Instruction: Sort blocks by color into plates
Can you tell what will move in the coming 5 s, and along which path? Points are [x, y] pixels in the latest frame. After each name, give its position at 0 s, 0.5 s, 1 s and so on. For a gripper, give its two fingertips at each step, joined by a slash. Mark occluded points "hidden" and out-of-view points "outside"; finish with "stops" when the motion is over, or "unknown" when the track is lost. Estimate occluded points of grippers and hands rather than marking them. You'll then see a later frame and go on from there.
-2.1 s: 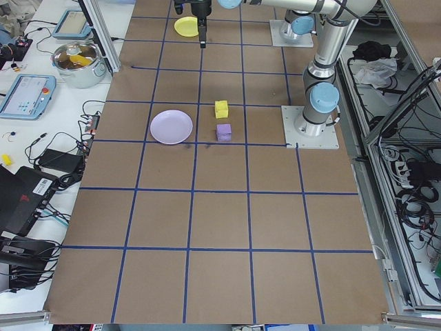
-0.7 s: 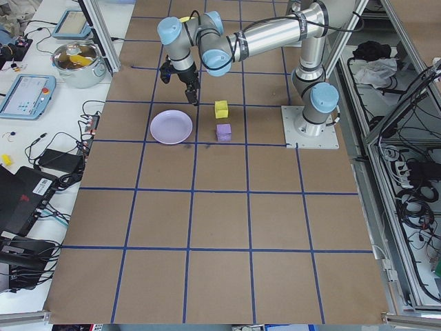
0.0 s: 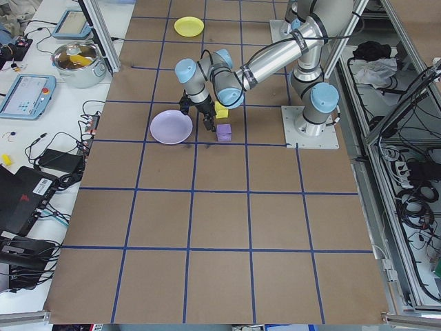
purple block: [224, 132] [224, 132] [224, 132] [224, 132] [224, 132] [225, 131] [225, 130] [214, 123] [186, 120] [174, 121] [170, 123]
right gripper: [211, 132]/[214, 127] [213, 134]/[217, 129] [215, 136]/[219, 132] [217, 139]/[222, 134] [219, 140]/[224, 134] [220, 137]/[225, 132] [222, 135]/[226, 129] [210, 128]/[214, 123] [182, 124]/[186, 120] [172, 119]/[176, 114] [173, 112]/[177, 108]

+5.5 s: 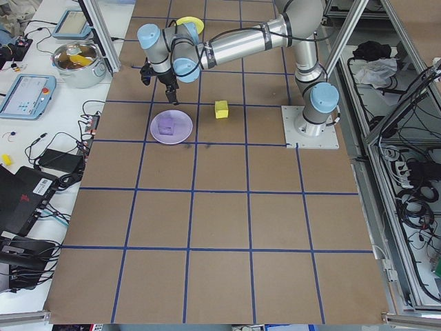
yellow block: [221, 109] [221, 109] [221, 109] [221, 109] [221, 107] [224, 87] [228, 68] [227, 61] [224, 61] stops
right gripper: [174, 105]/[177, 101] [200, 108]/[202, 103] [220, 112]/[221, 105] [222, 115]/[222, 108] [222, 111]/[221, 105] [225, 91]/[225, 86] [229, 71]/[228, 66] [228, 63]/[227, 58] [225, 62]/[223, 57] [221, 61]/[220, 55] [207, 72]/[206, 67]

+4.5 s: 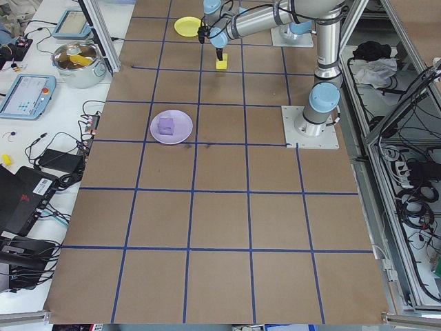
yellow block: [221, 61] [221, 61] [221, 61] [221, 61] [221, 61] [221, 61] [221, 61] [217, 55] [213, 49] [208, 42] [198, 28]
right gripper: [220, 61]/[220, 55] [206, 72]/[205, 67] [202, 62]/[202, 58] [199, 52]/[199, 48] [196, 45]/[196, 41] [195, 43]/[195, 40] [195, 41]/[195, 38] [198, 39]/[198, 35] [201, 36]/[201, 33] [204, 34]/[204, 31] [204, 34]/[204, 31]
left gripper: outside outside outside outside [221, 54]/[220, 49] [221, 59]/[221, 54] [221, 62]/[221, 57] [217, 56]/[217, 52] [213, 50]/[213, 46] [208, 43]/[208, 39] [198, 30]/[198, 26]

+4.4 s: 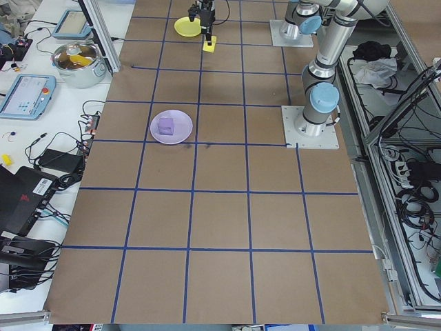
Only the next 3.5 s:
yellow block: [209, 44] [199, 31] [190, 18] [190, 22] [185, 26] stops
left gripper: [209, 46]/[209, 41] [200, 32]/[200, 28] [190, 19]/[190, 15] [190, 22]/[190, 18] [187, 17]/[187, 12] outside outside outside

